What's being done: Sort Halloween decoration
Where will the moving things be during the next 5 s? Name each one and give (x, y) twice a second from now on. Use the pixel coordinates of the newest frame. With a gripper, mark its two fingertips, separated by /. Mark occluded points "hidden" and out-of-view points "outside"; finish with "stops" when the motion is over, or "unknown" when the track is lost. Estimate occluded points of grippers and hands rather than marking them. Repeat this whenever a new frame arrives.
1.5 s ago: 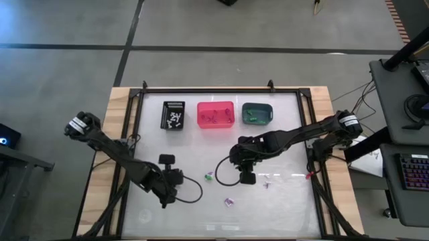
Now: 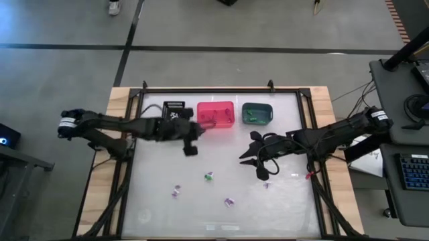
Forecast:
robot's left gripper: (205, 130)/(205, 130) (193, 142)/(193, 142) (179, 180)/(179, 180) (177, 183)/(177, 187) (178, 185)/(178, 190) (177, 187)/(177, 187) (184, 182)/(184, 182) (203, 146)/(203, 146) (204, 111)/(204, 111) (202, 108)/(203, 110) (207, 118)/(208, 121)

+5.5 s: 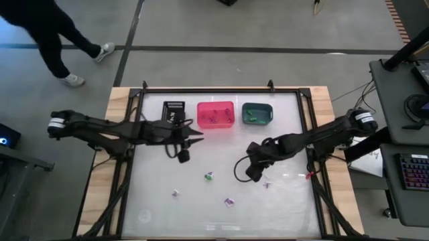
small white bone: (265, 184) hidden hidden hidden (227, 153) (204, 126) (182, 114) (177, 115) stops
robot's left gripper: (203, 134)/(204, 137) (193, 137)/(193, 140) (191, 135)/(191, 139) (191, 141)/(191, 145) (189, 146)/(189, 150) (184, 146)/(184, 150) (175, 140)/(174, 144) (173, 139)/(172, 143) (175, 144)/(174, 147) (184, 159)/(184, 162) (196, 178)/(195, 181)
robot's right gripper: (251, 169)/(252, 167) (267, 173)/(269, 171) (265, 178)/(267, 176) (265, 176)/(265, 176) (238, 159)/(238, 159) (203, 124)/(203, 124) (182, 112)/(182, 112) (174, 117)/(175, 115) (186, 132)/(188, 128) (220, 162)/(219, 157) (237, 176)/(236, 171)

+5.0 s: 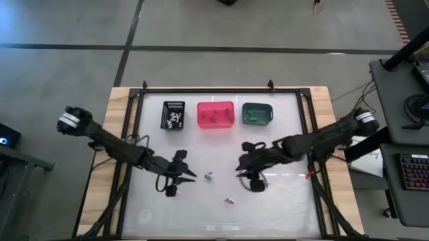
small green decoration: (208, 177) (208, 177) (209, 178) (209, 178) (209, 177) (209, 174) (209, 172) (210, 164) (210, 159) stops
robot's left gripper: (196, 178)/(195, 181) (204, 178)/(203, 183) (207, 174)/(206, 180) (207, 172)/(206, 178) (207, 174)/(206, 178) (206, 175)/(206, 176) (204, 172)/(204, 174) (206, 160)/(206, 162) (208, 158)/(208, 160) stops
robot's right gripper: (237, 176)/(236, 171) (241, 174)/(240, 169) (240, 174)/(239, 170) (240, 174)/(239, 170) (239, 173)/(239, 169) (239, 173)/(239, 169) (239, 171)/(238, 167) (227, 163)/(227, 159) (211, 165)/(212, 157) (211, 163)/(211, 155) (211, 160)/(211, 158)

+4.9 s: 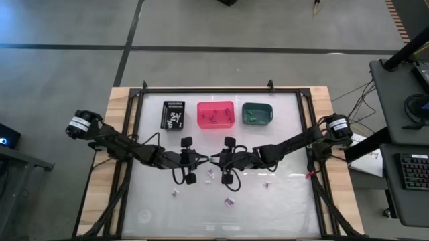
small green decoration: (212, 159) hidden hidden hidden hidden hidden hidden hidden hidden (259, 112) (259, 112)
robot's right gripper: (211, 161)/(211, 157) (211, 159)/(211, 159) (221, 146)/(221, 146) (248, 116)/(248, 116) (259, 114)/(259, 114) (255, 111)/(255, 111) (252, 110)/(254, 108) (251, 109)/(254, 108) (244, 118)/(246, 115) (239, 142)/(239, 139) (238, 147)/(239, 144)

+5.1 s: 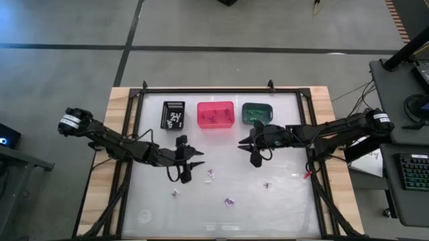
robot's left gripper: (204, 154)/(205, 161) (209, 161)/(210, 167) (210, 165)/(210, 171) (211, 166)/(211, 172) (210, 167)/(210, 171) stops

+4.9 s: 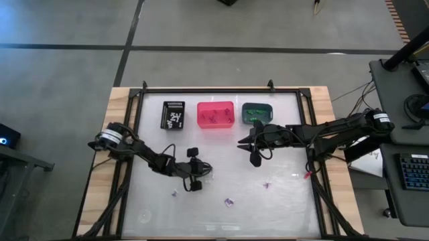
small purple bone: (211, 172) (213, 162) (211, 139) (207, 110) (207, 111) (209, 113) stops
robot's left gripper: (212, 168)/(212, 168) (212, 166)/(212, 166) (211, 136)/(211, 136) (205, 109)/(205, 109) (206, 107)/(206, 108) (205, 118)/(206, 120) (206, 143)/(207, 145) stops
robot's right gripper: (238, 146)/(238, 143) (238, 146)/(238, 143) (237, 146)/(238, 143) (237, 146)/(238, 143) (237, 146)/(238, 143) (237, 146)/(238, 144) (239, 152)/(240, 151) (245, 167)/(246, 166) (259, 186)/(261, 185) (277, 185)/(278, 182) (272, 183)/(272, 180)

